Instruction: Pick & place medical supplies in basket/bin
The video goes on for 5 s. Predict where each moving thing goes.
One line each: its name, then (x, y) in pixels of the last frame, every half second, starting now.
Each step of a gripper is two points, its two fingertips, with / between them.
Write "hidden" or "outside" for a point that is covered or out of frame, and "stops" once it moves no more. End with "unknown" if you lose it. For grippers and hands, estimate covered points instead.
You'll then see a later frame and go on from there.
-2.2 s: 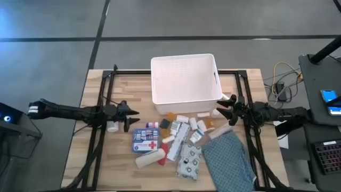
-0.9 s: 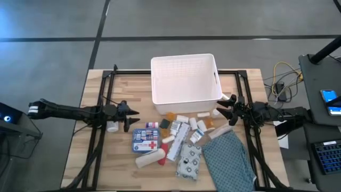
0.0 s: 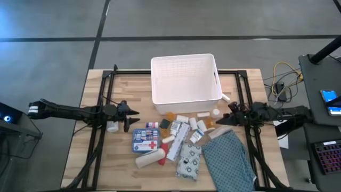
white plastic basket: (186, 84) (186, 84) (186, 84) (184, 84) (178, 83) (170, 82) stops
robot's right gripper: (219, 123)/(216, 123) (223, 99)/(218, 96) (237, 70)/(245, 72) (235, 90)/(243, 91) (210, 91)/(217, 90) (211, 84)/(218, 83) (227, 101)/(234, 99) (223, 100)/(229, 96) (222, 98)/(228, 94) (222, 100)/(227, 96) (222, 100)/(226, 98)

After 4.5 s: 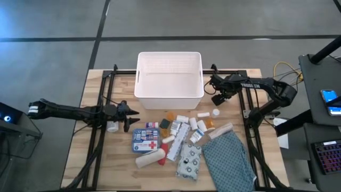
small white gauze roll: hidden hidden hidden (215, 70) (194, 71) (176, 78) (165, 94) (163, 97) hidden hidden hidden
large clear pill bottle with white cap: (112, 124) (112, 124) (112, 124) (112, 124) (112, 124) (112, 124) (112, 124) (112, 124) (112, 124) (117, 124) (124, 125)
robot's left gripper: (139, 114)/(140, 119) (139, 114)/(140, 119) (139, 114)/(140, 119) (139, 114)/(140, 119) (139, 114)/(140, 119) (139, 114)/(140, 119) (139, 119)/(141, 120) (121, 111)/(126, 112) (113, 117)/(119, 119) (110, 118)/(116, 120) (124, 115)/(130, 117)
robot's right gripper: (222, 100)/(227, 96) (222, 100)/(226, 98) (222, 92)/(223, 92) (210, 73)/(211, 72) (180, 77)/(183, 75) (174, 70)/(183, 63) (182, 75)/(191, 67) (183, 73)/(193, 65) (184, 78)/(194, 69) (185, 79)/(194, 70) (187, 75)/(196, 67)

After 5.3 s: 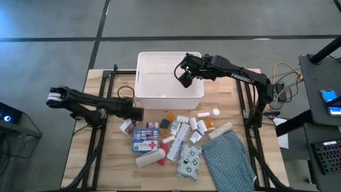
large clear pill bottle with white cap: (128, 125) (126, 128) (125, 128) (125, 127) (125, 126) (145, 84) (163, 76) (184, 81) (184, 84) (184, 83) (184, 80)
robot's left gripper: (128, 114)/(134, 115) (128, 117)/(134, 122) (128, 121)/(133, 130) (127, 123)/(131, 132) (127, 123)/(131, 130) (145, 83)/(149, 91) (150, 66)/(157, 77) (144, 75)/(152, 87) (139, 88)/(146, 99) stops
robot's right gripper: (186, 74)/(195, 66) (187, 76)/(196, 68) (187, 76)/(196, 68) (187, 76)/(196, 68) (186, 76)/(195, 68) (185, 69)/(195, 60) (197, 71)/(207, 62) (213, 103)/(222, 95) (214, 117)/(222, 110) (213, 117)/(219, 112) (210, 118)/(214, 115)

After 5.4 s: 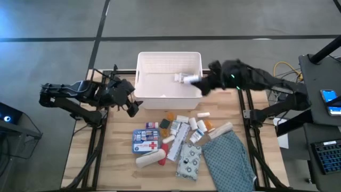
small white pill bottle: (191, 79) (169, 91) (165, 92) (166, 90) (170, 87) (172, 84) stops
orange pill vial: (170, 117) (170, 117) (170, 117) (170, 117) hidden hidden hidden (178, 113) (161, 69) hidden hidden
robot's left gripper: (135, 89)/(143, 101) (128, 107)/(134, 119) (152, 121)/(160, 128) (167, 116)/(178, 121) (165, 116)/(176, 120) (166, 113)/(175, 115) (169, 114)/(173, 116) (184, 119)/(188, 122) (157, 69)/(165, 71) (160, 96)/(169, 109) (146, 119)/(152, 128)
robot's right gripper: (189, 82)/(193, 79) (179, 79)/(187, 69) (201, 79)/(214, 73) (212, 77)/(225, 69) (220, 78)/(232, 69) (219, 79)/(231, 70) (219, 78)/(231, 69) (219, 78)/(231, 69) (216, 79)/(227, 69) (215, 85)/(224, 74) (211, 94)/(218, 82)

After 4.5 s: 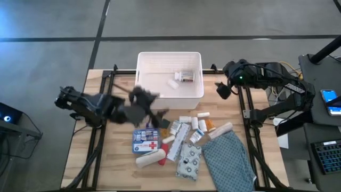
pink-labelled medicine bottle: (152, 125) (152, 125) (152, 125) (152, 125) (152, 125) (156, 124) (172, 102) (169, 85) (165, 87) stops
robot's left gripper: (160, 96)/(169, 109) (146, 119)/(152, 128) (149, 118)/(151, 126) (151, 118)/(151, 126) (149, 121)/(150, 128) (152, 123)/(152, 127) (169, 109)/(171, 114) (156, 68)/(162, 74) (159, 102)/(164, 113) (157, 130)/(163, 139) (163, 131)/(167, 141)
robot's right gripper: (215, 85)/(224, 74) (211, 94)/(218, 82) (209, 96)/(216, 84) (209, 97)/(216, 85) (209, 96)/(216, 85) (209, 95)/(216, 84) (208, 95)/(215, 84) (207, 96)/(213, 85) (207, 108)/(211, 96) (201, 118)/(205, 106) (204, 120)/(208, 109)

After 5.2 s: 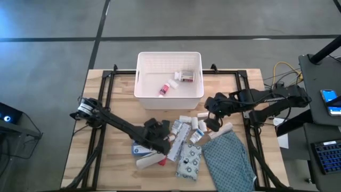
orange pill vial with white cap: (210, 125) (210, 125) (210, 125) hidden hidden hidden (188, 69) (180, 94) hidden hidden (175, 97)
robot's left gripper: (163, 128)/(168, 137) (164, 128)/(169, 136) (164, 128)/(168, 136) (163, 127)/(167, 135) (162, 127)/(167, 136) (157, 128)/(162, 137) (154, 130)/(160, 138) (158, 126)/(163, 134) (163, 128)/(164, 138) (164, 128)/(166, 137) (166, 129)/(166, 135)
robot's right gripper: (204, 121)/(208, 109) (205, 121)/(209, 109) (217, 133)/(220, 122) (208, 131)/(216, 123) (208, 129)/(213, 125) (200, 115)/(202, 113) (184, 77)/(189, 73) (186, 76)/(192, 65) (210, 92)/(219, 81) (210, 100)/(219, 90) (210, 99)/(218, 89)

